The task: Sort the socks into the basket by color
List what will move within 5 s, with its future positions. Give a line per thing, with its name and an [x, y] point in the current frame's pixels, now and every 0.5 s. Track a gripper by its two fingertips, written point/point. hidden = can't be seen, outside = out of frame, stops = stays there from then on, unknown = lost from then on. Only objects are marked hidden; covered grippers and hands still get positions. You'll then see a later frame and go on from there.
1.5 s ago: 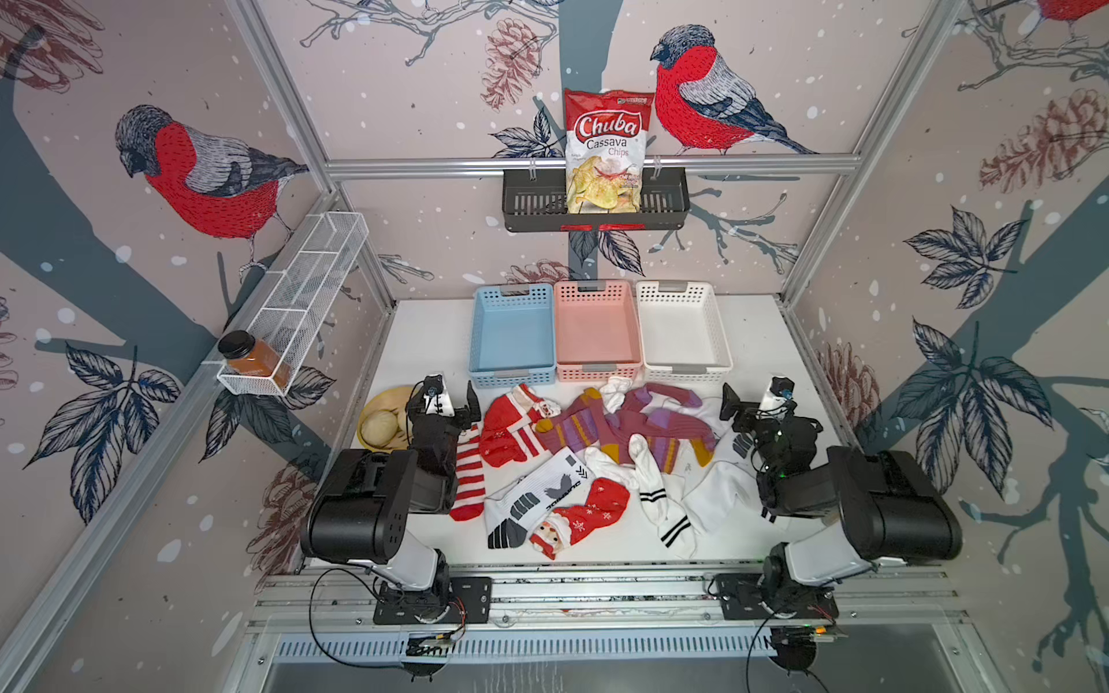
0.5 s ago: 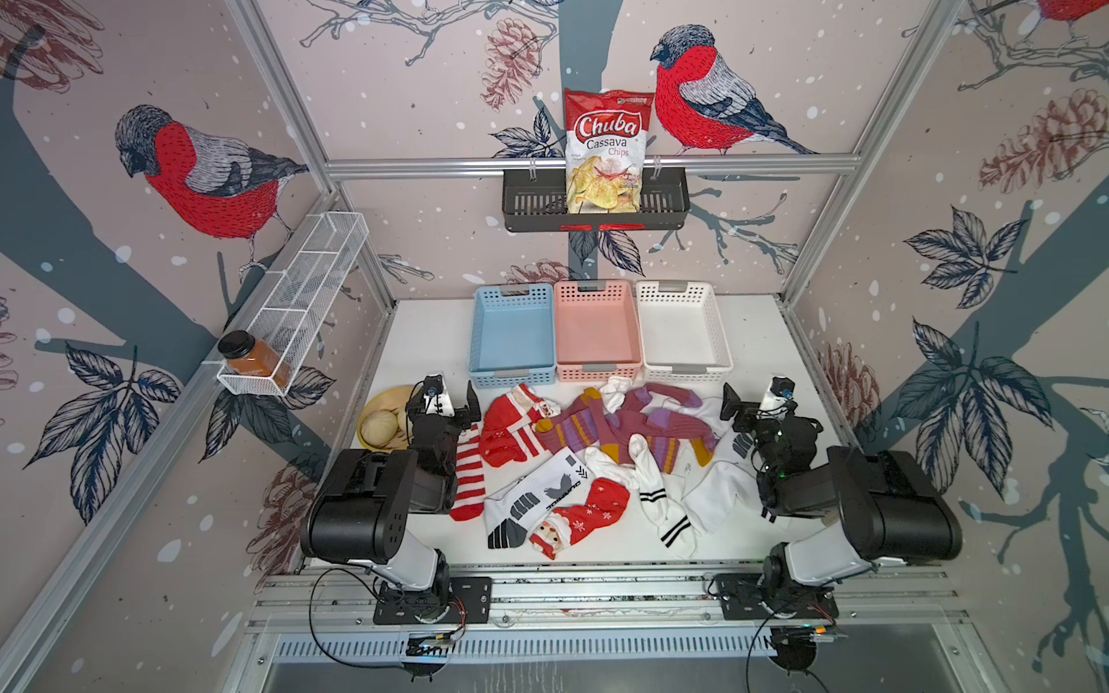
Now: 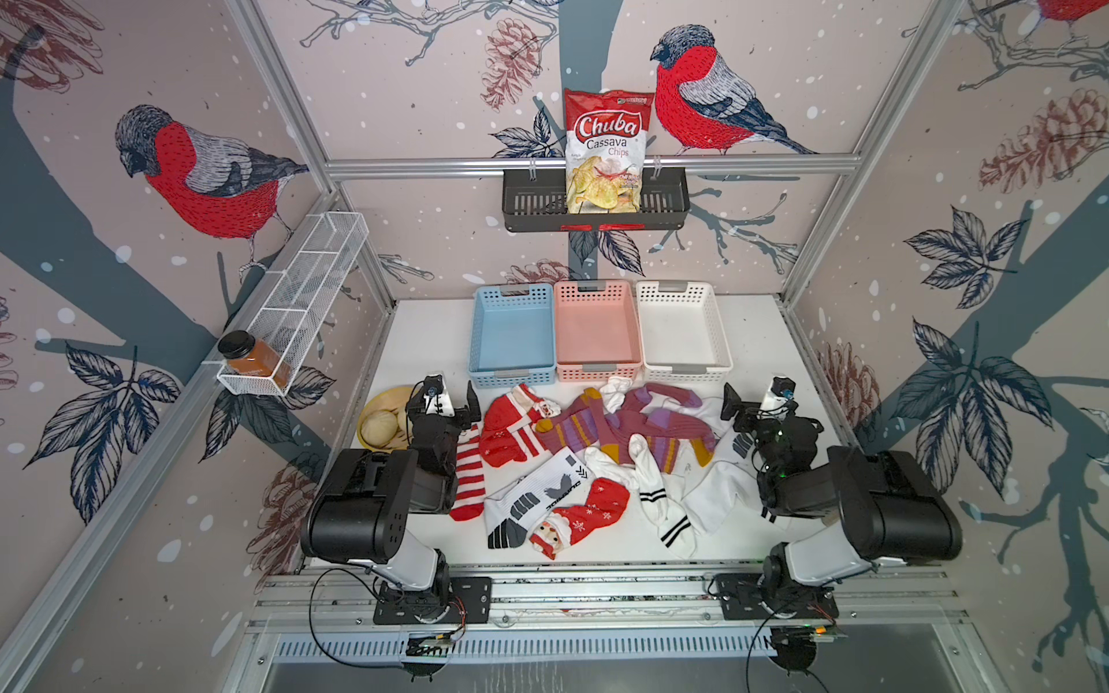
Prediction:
white sock with black stripes: [648, 480] [648, 480] [648, 480] [648, 480] [648, 480] [648, 480] [649, 480] [652, 480] [655, 480] [671, 432] [689, 375]
left gripper: [418, 385]/[470, 383] [461, 362]/[488, 373] [505, 339]/[507, 364] [538, 359]/[528, 388] [565, 408]/[551, 438] [576, 424]/[559, 455] [577, 425]/[560, 456] [575, 427]/[559, 457] [574, 429]/[558, 459] [577, 423]/[561, 454] [582, 415]/[567, 446]
right gripper: [724, 385]/[775, 385] [706, 360]/[737, 374] [689, 336]/[700, 364] [670, 363]/[677, 394] [657, 421]/[664, 451] [646, 452]/[655, 481] [639, 460]/[650, 486] [643, 459]/[651, 479] [648, 458]/[651, 471] [666, 406]/[670, 419] [686, 347]/[689, 359]

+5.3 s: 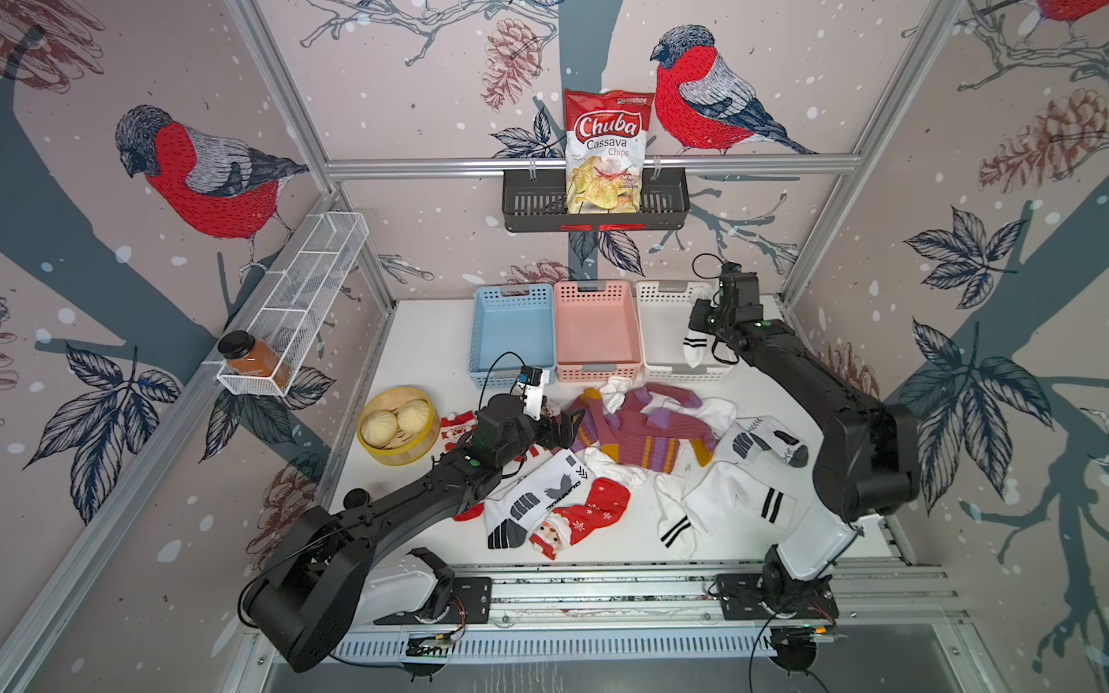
white sock with black stripes: [695, 350] [686, 342] [677, 334] stops
white sock with black stripes: [674, 520] [674, 520] [674, 520] [674, 520] [674, 520] [674, 519] [675, 515] [678, 505] [691, 436] [692, 371] [676, 339]
left gripper: [584, 412]/[568, 444] [612, 446]/[592, 475] [640, 479]/[616, 506] [666, 505]/[640, 530] [679, 515]/[657, 538] [676, 518]/[660, 535] [674, 514]/[663, 525] [680, 499]/[671, 508] [693, 429]/[685, 437] [695, 359]/[688, 369] [684, 320]/[675, 337]
right gripper: [691, 321]/[695, 331] [695, 337]/[698, 352] [698, 354]/[700, 372] [704, 373]/[706, 394] [713, 387]/[714, 410] [718, 389]/[718, 412] [721, 393]/[721, 417] [723, 400]/[721, 425] [724, 404]/[722, 429] [722, 406]/[721, 433] [715, 408]/[715, 436]

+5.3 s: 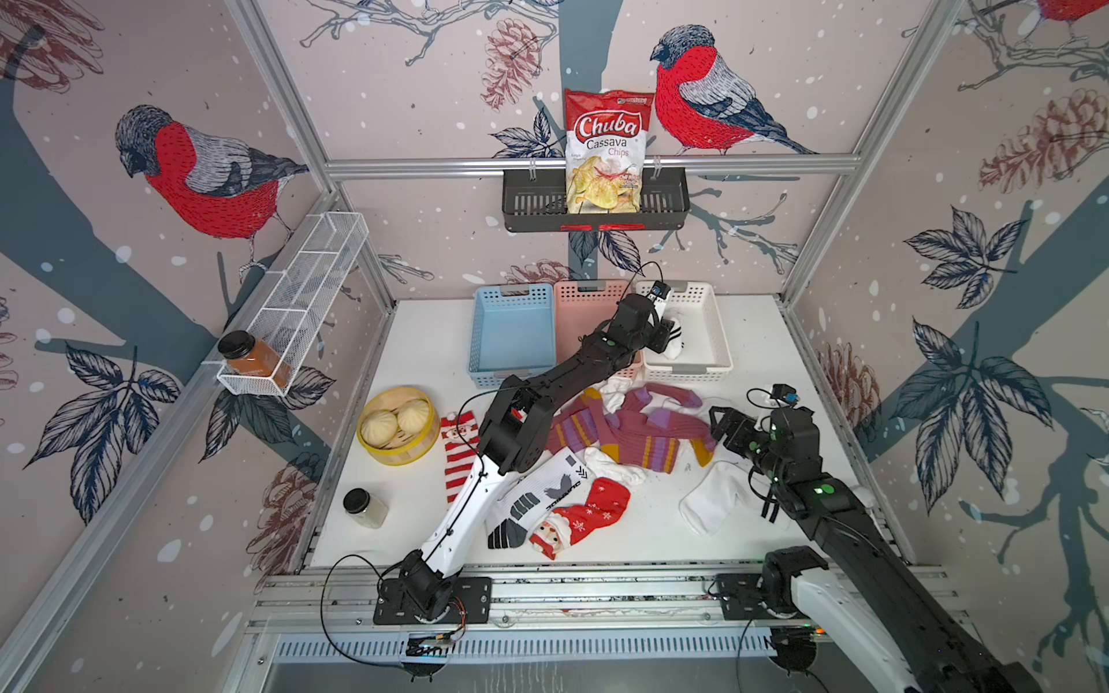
maroon and purple sock: [671, 426] [671, 426] [671, 426] [671, 426] [670, 425] [670, 423] [668, 420] [662, 401] [654, 374] [640, 341] [617, 305]
left gripper: [677, 324]/[665, 350] [665, 327]/[650, 354] [638, 361]/[621, 388] [607, 398]/[590, 426] [586, 426]/[568, 454] [581, 430]/[564, 459] [577, 433]/[560, 464] stops
right gripper: [712, 409]/[712, 437] [701, 410]/[702, 437] [696, 413]/[698, 438] [693, 418]/[694, 441] [691, 421]/[692, 441] [693, 421]/[694, 436] [695, 420]/[696, 430] [689, 396]/[691, 409] [676, 364]/[678, 376] [657, 328]/[658, 340] [631, 291]/[632, 303]

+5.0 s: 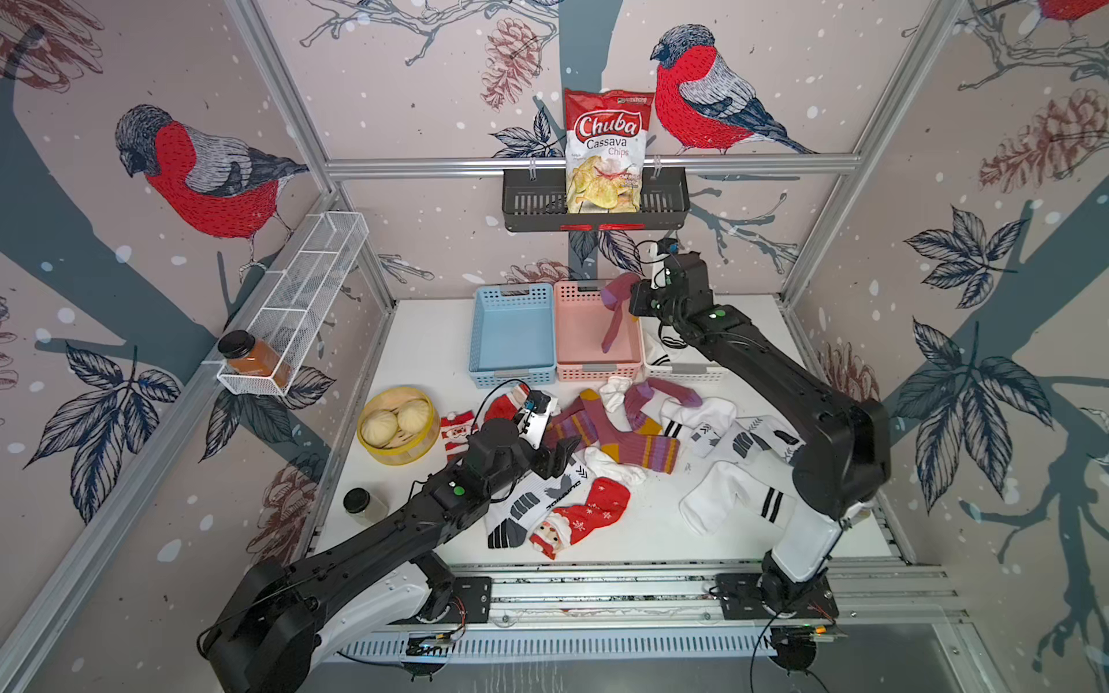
maroon and purple sock: [617, 305] [601, 333] stops
purple and mustard striped sock: [655, 400] [655, 400] [655, 400] [655, 400] [655, 400] [653, 398] [652, 397] [639, 376] [636, 353] [624, 324] [616, 314]
right gripper: [631, 291]/[632, 303] [607, 301]/[610, 321] [621, 333]/[623, 357] [622, 392]/[625, 416] [621, 409]/[624, 431] [625, 405]/[627, 422] [629, 402]/[631, 414] [638, 371]/[639, 383] [643, 343]/[645, 355] [634, 310]/[636, 322] [619, 294]/[621, 307]

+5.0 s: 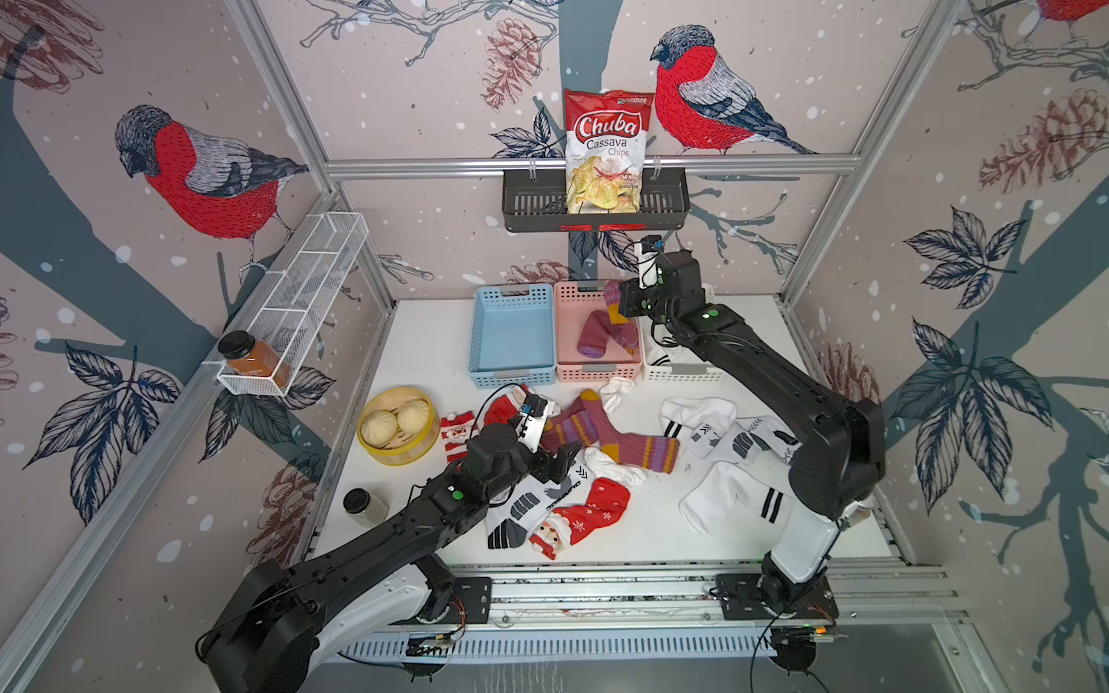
purple and mustard striped sock: [617, 314] [596, 319] stops
purple and mustard striped sock: [627, 440] [627, 440] [627, 440] [627, 440] [627, 440] [627, 440] [627, 440] [623, 435] [612, 424] [589, 401] [584, 381]
left gripper: [580, 444]/[560, 476] [579, 442]/[560, 475] [579, 442]/[560, 475] [582, 440]/[562, 473] [594, 438]/[577, 467] [612, 433]/[597, 456] [615, 429]/[601, 449] [605, 417]/[597, 432] [601, 396]/[592, 408] [589, 371]/[583, 383] [584, 347]/[579, 359]
right gripper: [620, 295]/[622, 307] [607, 290]/[612, 312] [619, 322]/[626, 349] [634, 382]/[645, 415] [649, 397]/[659, 434] [663, 397]/[670, 437] [673, 402]/[680, 440] stops

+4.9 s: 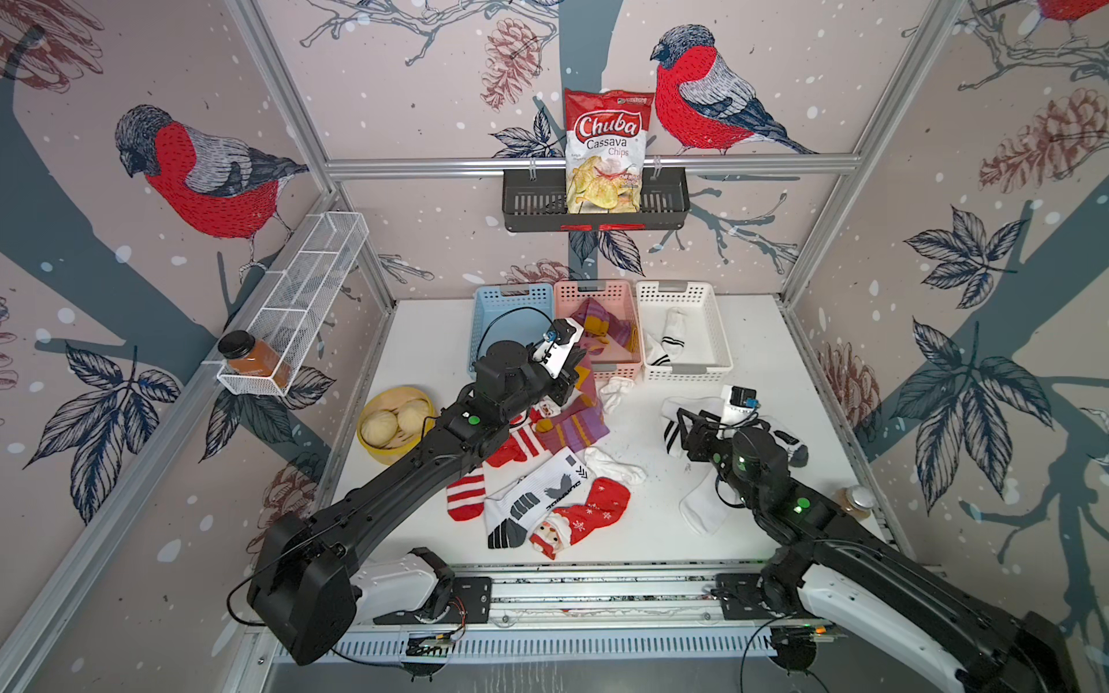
purple and mustard striped sock: [584, 386] [586, 350] [594, 323] [600, 322] [599, 339] stops
left gripper: [584, 353]/[579, 366] [586, 312]/[582, 324] [596, 284]/[592, 296] [604, 292]/[599, 304] [600, 317]/[593, 331] [595, 328]/[586, 348] [591, 331]/[581, 355] [582, 340]/[571, 365] [574, 380]/[560, 408] [566, 412]/[555, 441] [565, 424]/[556, 452]

